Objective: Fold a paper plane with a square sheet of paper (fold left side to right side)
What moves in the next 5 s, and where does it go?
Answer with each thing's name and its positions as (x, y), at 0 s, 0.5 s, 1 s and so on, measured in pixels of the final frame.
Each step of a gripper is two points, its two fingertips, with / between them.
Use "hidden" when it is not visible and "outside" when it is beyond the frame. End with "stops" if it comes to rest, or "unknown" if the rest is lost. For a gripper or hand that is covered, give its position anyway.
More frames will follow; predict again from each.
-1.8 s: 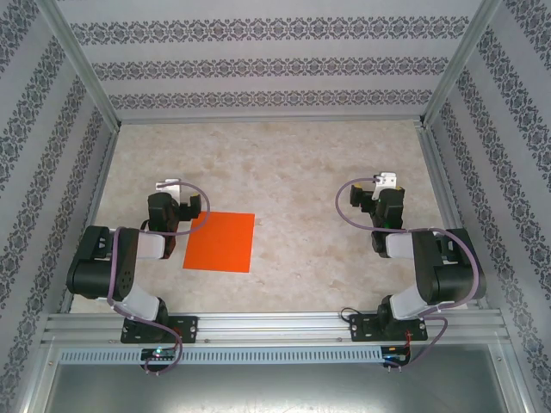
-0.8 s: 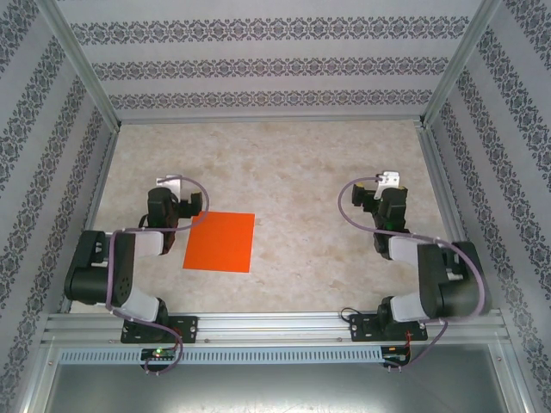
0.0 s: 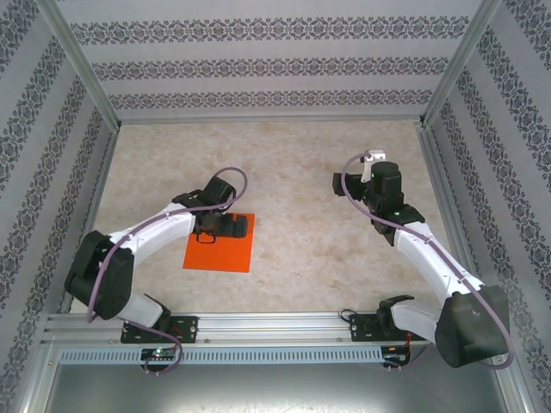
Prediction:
orange square paper sheet: (220, 241) (231, 231) (251, 215) (262, 207) (262, 207) (262, 207) (261, 206) (260, 205) (260, 205) (260, 204) (260, 192)
robot's left gripper: (211, 228)/(241, 230) (220, 235)/(244, 237) (251, 210)/(273, 213) (246, 205)/(271, 207) (240, 223)/(259, 221) (241, 225)/(255, 224) (242, 224)/(256, 222) (242, 224)/(255, 222) (236, 211)/(255, 209) (200, 210)/(218, 202) (200, 206)/(214, 198)
robot's right gripper: (340, 175)/(371, 174) (339, 181)/(370, 180) (342, 184)/(373, 183) (311, 184)/(340, 181) (278, 180)/(304, 179) (267, 189)/(292, 186) (264, 193)/(288, 190) (259, 201)/(277, 199) (263, 202)/(276, 200) (268, 203)/(277, 202) (262, 192)/(265, 192)

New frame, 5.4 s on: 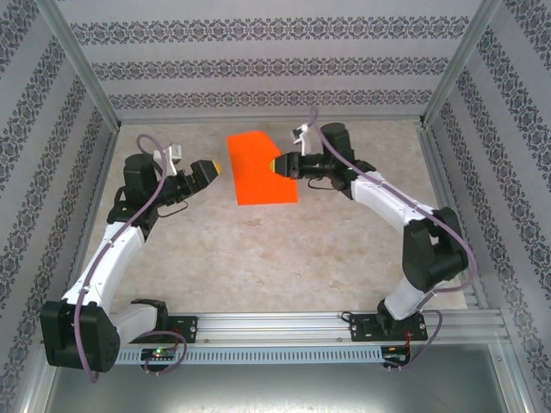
orange square paper sheet: (263, 169) (262, 151) (264, 153) (264, 181) (263, 214) (264, 214) (271, 213) (276, 211) stops
robot's left gripper: (205, 178)/(220, 169) (224, 147)/(233, 145) (240, 151)/(241, 151) (247, 188)/(248, 187) (247, 212)/(247, 212) (248, 211)/(249, 211) (253, 202)/(264, 198) (269, 204)/(281, 199) (270, 204)/(277, 201) stops
robot's right gripper: (270, 167)/(271, 167) (275, 148)/(275, 148) (278, 144)/(280, 145) (306, 162)/(326, 164) (296, 197)/(301, 199) (290, 201)/(291, 202) (290, 205)/(291, 205) (288, 203)/(291, 204) (294, 187)/(301, 193) (283, 196)/(288, 203) (282, 202)/(283, 204)

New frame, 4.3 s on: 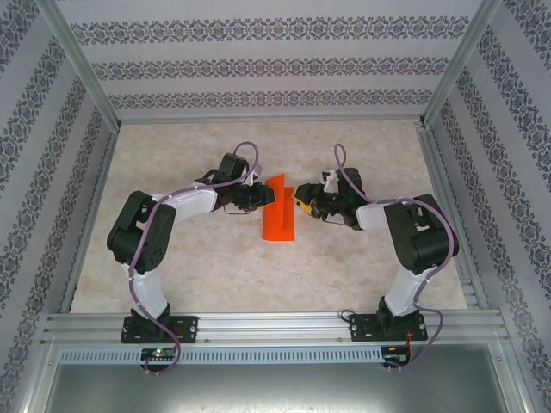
robot's left gripper: (271, 203)/(276, 201) (272, 201)/(276, 200) (270, 203)/(277, 200) (257, 204)/(272, 200) (264, 210)/(275, 207) stops
robot's right gripper: (292, 195)/(297, 203) (281, 198)/(284, 203) (285, 205)/(285, 205) (289, 207)/(289, 207) (291, 211)/(292, 211) (294, 209)/(303, 213) (300, 208)/(313, 212) stops

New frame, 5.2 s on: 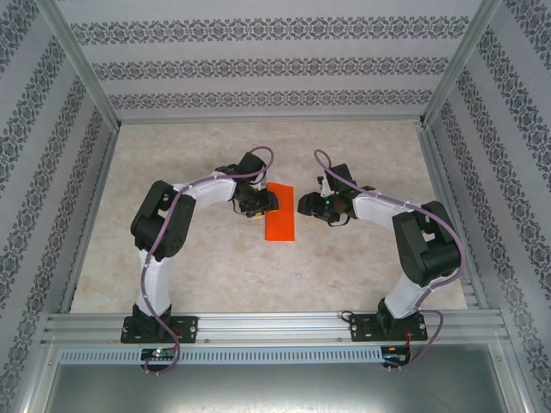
robot's left gripper: (264, 214)/(275, 211) (264, 214)/(275, 211) (264, 214)/(276, 211) (264, 214)/(276, 211) (264, 214)/(276, 211) (264, 214)/(276, 211) (263, 214)/(277, 211) (271, 198)/(280, 196) (279, 215)/(284, 213) (274, 218)/(279, 217) (264, 215)/(270, 214)
robot's right gripper: (300, 210)/(313, 214) (300, 211)/(313, 215) (299, 211)/(311, 214) (300, 210)/(306, 212) (292, 214)/(292, 214) (291, 218)/(291, 218) stops

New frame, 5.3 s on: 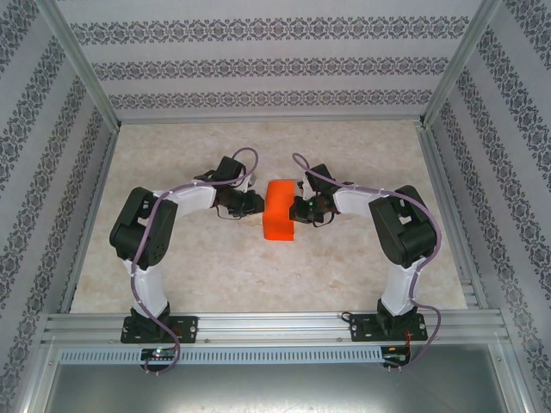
robot's left gripper: (259, 212)/(264, 211) (277, 214)/(281, 212) (277, 214)/(281, 213) (279, 214)/(283, 213) (279, 215)/(283, 214) (280, 219)/(283, 218) (279, 229)/(283, 230) (276, 243)/(280, 243) (276, 233)/(280, 233) (279, 222)/(282, 221) (279, 222)/(282, 221)
robot's right gripper: (292, 219)/(292, 219) (292, 219)/(292, 219) (291, 219)/(291, 219) (289, 196)/(289, 196) (285, 198)/(285, 198) (285, 199)/(285, 199) (285, 200)/(285, 200) (285, 200)/(285, 200) (285, 199)/(285, 199) (285, 199)/(285, 199) (288, 177)/(297, 180)

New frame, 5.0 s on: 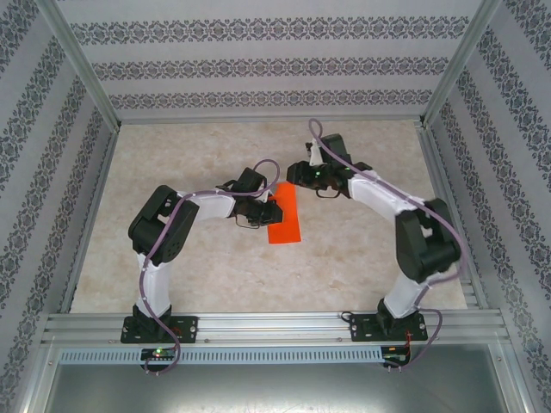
robot's left gripper: (279, 222)/(282, 221) (279, 222)/(282, 221) (280, 219)/(284, 218) (278, 214)/(282, 213) (274, 211)/(277, 210) (268, 192)/(272, 190) (270, 188)/(274, 187) (264, 176)/(268, 175) (264, 175)/(267, 174) (279, 186)/(282, 184) (274, 182)/(278, 181)
robot's right gripper: (289, 177)/(297, 179) (294, 229)/(294, 229) (295, 233)/(295, 233) stops

